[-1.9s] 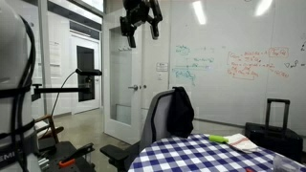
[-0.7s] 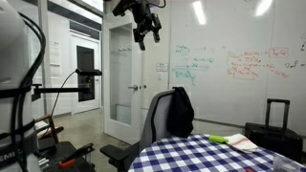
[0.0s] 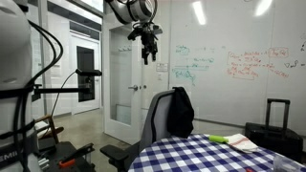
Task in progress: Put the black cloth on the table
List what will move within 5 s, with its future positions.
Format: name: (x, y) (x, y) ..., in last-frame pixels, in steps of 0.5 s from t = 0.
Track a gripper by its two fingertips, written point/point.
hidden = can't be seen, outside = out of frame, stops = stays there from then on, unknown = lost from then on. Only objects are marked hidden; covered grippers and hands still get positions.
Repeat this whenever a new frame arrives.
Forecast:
black cloth with white lettering: (181, 112) (181, 112) (181, 112) (181, 112) (181, 112) (181, 112) (181, 112) (181, 112) (180, 112) (182, 106) (187, 98)
gripper: (154, 61)/(147, 65) (154, 71)/(151, 72) (159, 78)/(159, 78) (167, 82)/(167, 82) (165, 84)/(166, 84) (166, 86)/(168, 85) (171, 88)/(172, 87) (174, 89)/(175, 89) (176, 88)/(176, 88) (184, 75)/(184, 75) (195, 56)/(195, 56)

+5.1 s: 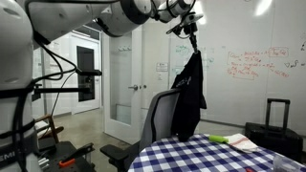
black cloth with white lettering: (188, 97) (196, 91) (226, 95) (240, 96) (218, 91) (198, 101) (197, 117) (189, 131) (188, 140) (191, 145) (192, 146)
gripper: (197, 54)/(197, 54) (212, 46)/(212, 46) (230, 25)/(230, 25) (240, 0)/(240, 0) outside (207, 26)/(207, 26) (197, 53)/(197, 54) (190, 78)/(190, 79) (191, 99)/(191, 99) (194, 113)/(194, 113) (196, 120)/(198, 119)

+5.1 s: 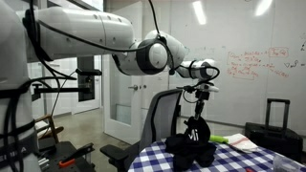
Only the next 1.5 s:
gripper: (196, 120)/(198, 119) (201, 118)/(200, 116) (208, 109)/(200, 107) (211, 96)/(198, 96)

